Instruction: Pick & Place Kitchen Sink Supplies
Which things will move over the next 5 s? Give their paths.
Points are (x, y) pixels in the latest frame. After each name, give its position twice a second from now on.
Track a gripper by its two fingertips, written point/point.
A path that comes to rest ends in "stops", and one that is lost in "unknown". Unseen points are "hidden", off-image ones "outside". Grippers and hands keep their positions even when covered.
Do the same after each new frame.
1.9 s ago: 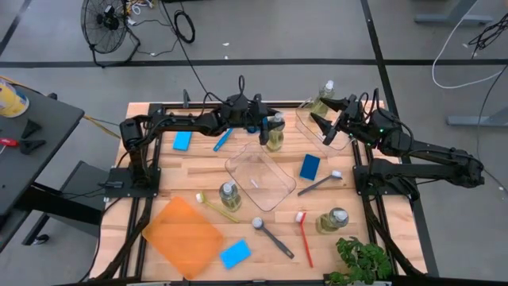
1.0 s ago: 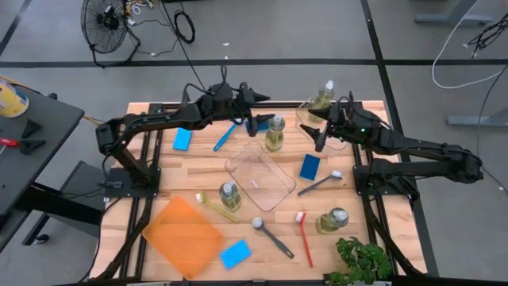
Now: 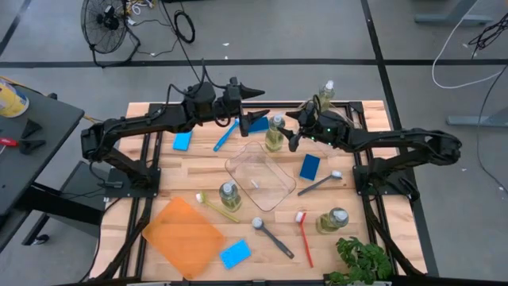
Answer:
bottle of yellow soap: (275, 133) (275, 133) (275, 133) (278, 130) (281, 126) (288, 121) (299, 116) (311, 110) stops
robot's right gripper: (276, 127)/(283, 114) (270, 125)/(278, 112) (270, 123)/(277, 112) (272, 120)/(275, 116) (274, 119)/(277, 114) (295, 102)/(298, 98) (313, 92)/(317, 89) (316, 94)/(321, 91) (318, 97)/(323, 94) (318, 99)/(323, 97) (311, 99)/(316, 97)

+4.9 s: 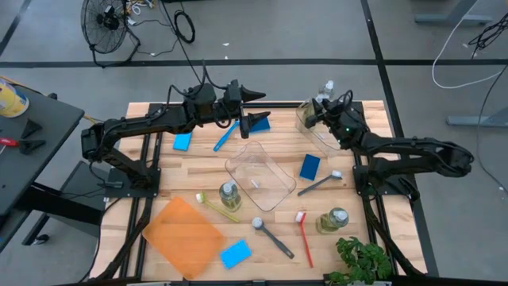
robot's left gripper: (266, 95)/(271, 113) (266, 95)/(271, 113) (266, 95)/(271, 113) (258, 90)/(263, 109) (247, 93)/(252, 112) (244, 93)/(250, 112) stops
robot's right gripper: (312, 99)/(317, 97) (309, 99)/(314, 97) (307, 100)/(316, 96) (301, 106)/(316, 98) (306, 108)/(322, 98) (312, 108)/(328, 99) (311, 108)/(327, 99) (312, 105)/(328, 97) (312, 105)/(328, 97) (306, 111)/(320, 100) (303, 106)/(317, 96)

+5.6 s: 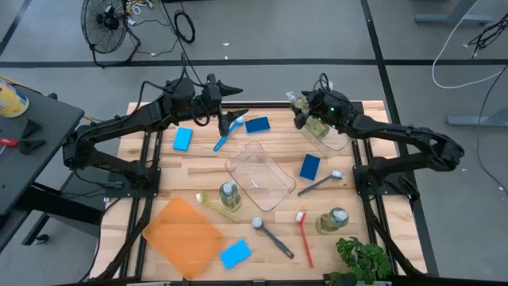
robot's right gripper: (288, 105)/(300, 93) (286, 99)/(298, 89) (285, 100)/(296, 91) (287, 99)/(295, 92) (288, 99)/(292, 95) (289, 98)/(289, 98) (290, 96)/(290, 96) (286, 100)/(291, 95) (284, 100)/(293, 92) (285, 99)/(291, 94) (286, 98)/(289, 95)

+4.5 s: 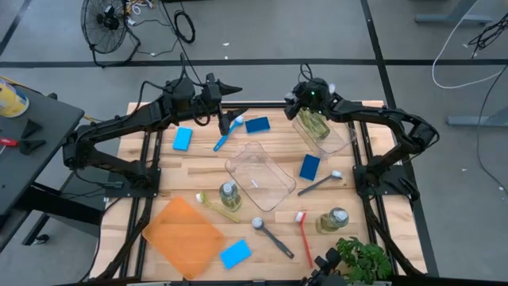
bottle of yellow soap: (309, 118) (309, 118) (310, 118) (303, 111) (301, 109) (303, 110) (305, 111) (308, 114) stops
robot's right gripper: (285, 99)/(291, 94) (286, 98)/(289, 95) (290, 95)/(292, 92) (295, 87)/(297, 85) (293, 89)/(295, 87) (294, 89)/(296, 87) (297, 93)/(303, 87) (300, 92)/(310, 83) (316, 99)/(324, 91) (323, 118)/(326, 115) (323, 123)/(323, 122)

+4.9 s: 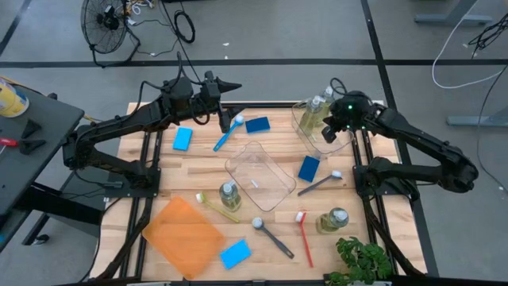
robot's left gripper: (242, 86)/(249, 105) (242, 86)/(249, 105) (242, 86)/(249, 105) (242, 87)/(249, 106) (245, 91)/(251, 110) (245, 92)/(251, 111) (244, 93)/(250, 112) (244, 95)/(250, 113) stops
robot's right gripper: (323, 122)/(324, 122) (315, 123)/(315, 123) (309, 122)/(310, 122) (309, 129)/(309, 129) (304, 145)/(304, 145) (308, 158)/(308, 158) (329, 170)/(329, 170) (343, 191)/(342, 190) (351, 205)/(351, 204) (352, 209)/(347, 203) (353, 221)/(342, 208)

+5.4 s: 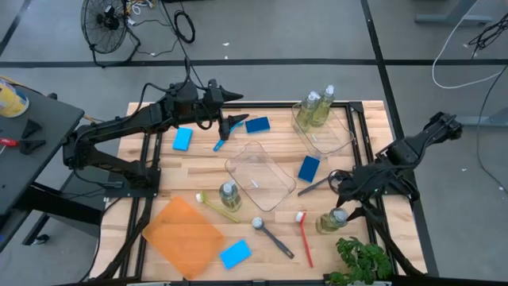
bottle of yellow soap: (332, 221) (332, 221) (332, 221) (332, 220) (333, 214) (330, 197) (325, 169) (327, 143) (331, 130) (333, 130) (336, 130)
robot's right gripper: (348, 222)/(339, 209) (345, 224)/(337, 210) (344, 224)/(337, 212) (340, 220)/(337, 216) (340, 215)/(337, 210) (338, 191)/(336, 186) (335, 165)/(334, 160) (335, 136)/(336, 130) (341, 119)/(343, 114) stops

